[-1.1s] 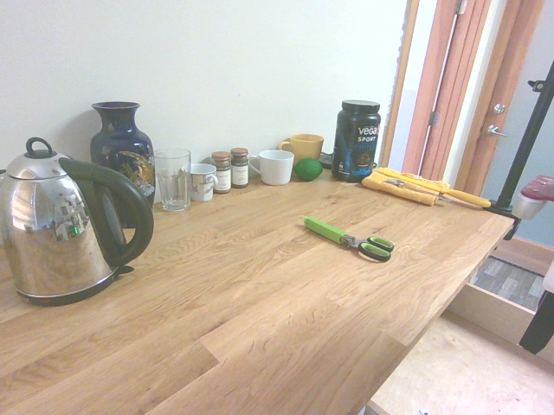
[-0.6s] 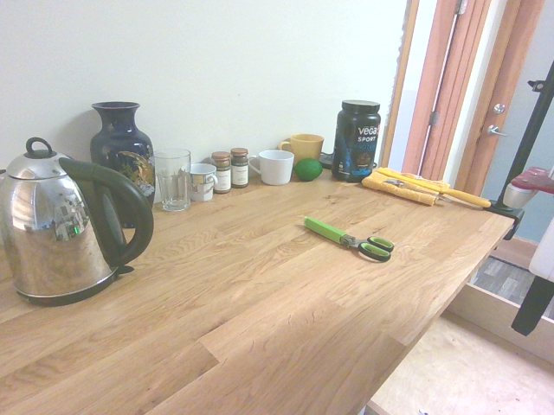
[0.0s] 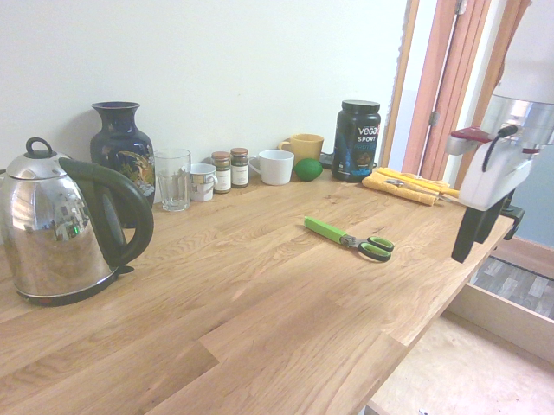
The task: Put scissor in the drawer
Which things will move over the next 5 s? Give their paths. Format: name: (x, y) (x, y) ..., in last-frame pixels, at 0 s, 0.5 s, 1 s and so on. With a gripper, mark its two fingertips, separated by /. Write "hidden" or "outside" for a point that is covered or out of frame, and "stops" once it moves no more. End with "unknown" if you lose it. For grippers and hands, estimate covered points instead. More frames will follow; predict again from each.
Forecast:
green and black scissors: (351, 240) (351, 240) (351, 240) (351, 240) (351, 241) (353, 241) (355, 242) (357, 239) (359, 228) (369, 209) (413, 220)
robot gripper: (457, 260)/(479, 242) (386, 235)/(411, 220) (344, 226)/(371, 213) (336, 242)/(363, 229) (336, 251)/(362, 238) (340, 250)/(359, 240) (345, 248)/(357, 243) (347, 244)/(355, 240) (349, 232)/(357, 229) (357, 213)/(365, 210) (403, 223)/(411, 219)

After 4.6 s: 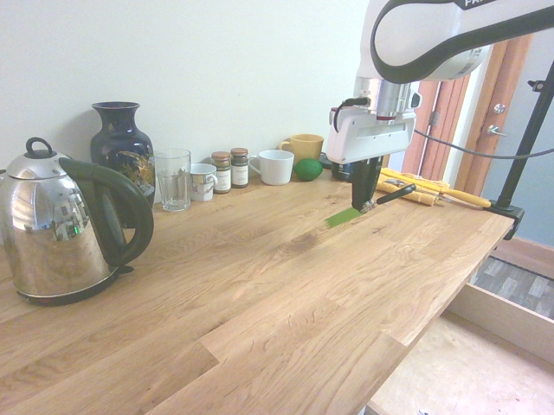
green and black scissors: (370, 206) (423, 224) (476, 242) (522, 264) (544, 297) (536, 336) (511, 369) (502, 383) (500, 388) (498, 391) (498, 393)
robot gripper: (358, 209)/(366, 206) (415, 226)/(422, 222) (471, 243)/(477, 238) (521, 263)/(527, 258) (548, 296)/(552, 290) (535, 338)/(539, 332) (504, 373)/(509, 367) (496, 386)/(501, 380) (493, 391)/(498, 384) (490, 393)/(498, 383) (488, 393)/(499, 379)

